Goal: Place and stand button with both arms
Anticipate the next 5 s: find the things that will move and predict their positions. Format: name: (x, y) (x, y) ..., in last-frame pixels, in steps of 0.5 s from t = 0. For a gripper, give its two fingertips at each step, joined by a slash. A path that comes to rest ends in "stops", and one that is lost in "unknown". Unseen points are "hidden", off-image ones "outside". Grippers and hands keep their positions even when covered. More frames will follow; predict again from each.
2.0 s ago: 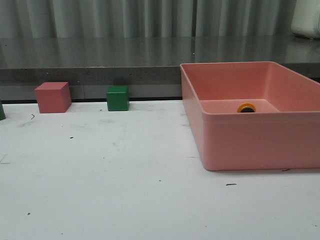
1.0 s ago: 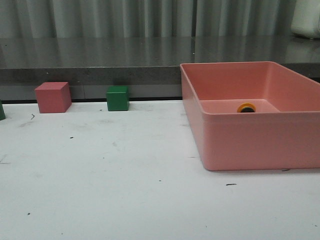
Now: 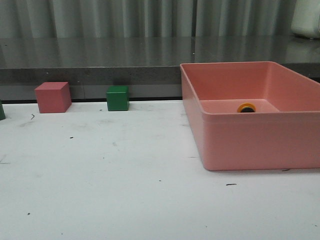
robot's right gripper: outside outside outside outside outside outside outside (253, 54)/(291, 58) (238, 91)/(273, 95) (233, 115)/(260, 119) (237, 120)/(256, 123)

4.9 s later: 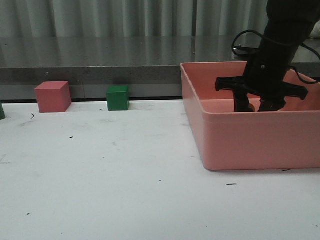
yellow-capped push button: (251, 118) (251, 92) (223, 34) (133, 68) (80, 118) (69, 149) (69, 155) stops
robot's right gripper: (237, 120)/(256, 123) (238, 93)/(256, 96) (204, 32)/(224, 34) (111, 61)/(135, 63) (56, 122)/(82, 122) (54, 158)/(80, 158) (53, 156)/(79, 158) (48, 151)/(81, 154) (53, 69)/(53, 69) (156, 16)/(156, 16) outside

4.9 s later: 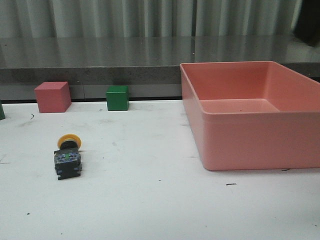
yellow-capped push button: (69, 157) (69, 157) (69, 157) (69, 157) (69, 157) (69, 157) (64, 159) (65, 154) (65, 94) (26, 68) (31, 94)
robot's left gripper: outside outside outside outside (21, 98)/(66, 91) (49, 147)/(90, 141) (52, 163)/(86, 158) (62, 156)/(79, 154) (68, 89)/(83, 88) (27, 56)/(42, 53) (31, 60)/(46, 59)
robot's right gripper: (302, 34)/(302, 34) outside outside stops

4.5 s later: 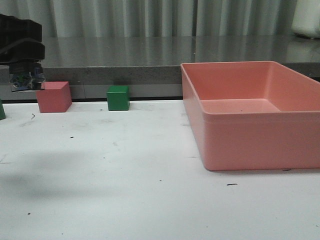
yellow-capped push button: (26, 67) (31, 95) (37, 122) (38, 138) (32, 140) stops
robot's left gripper: (26, 56)/(42, 53) (31, 61)/(46, 60) (42, 123)/(56, 125) (38, 129)/(52, 131) (27, 129)/(52, 130) (19, 99)/(49, 102) (0, 25)/(28, 23) outside stops

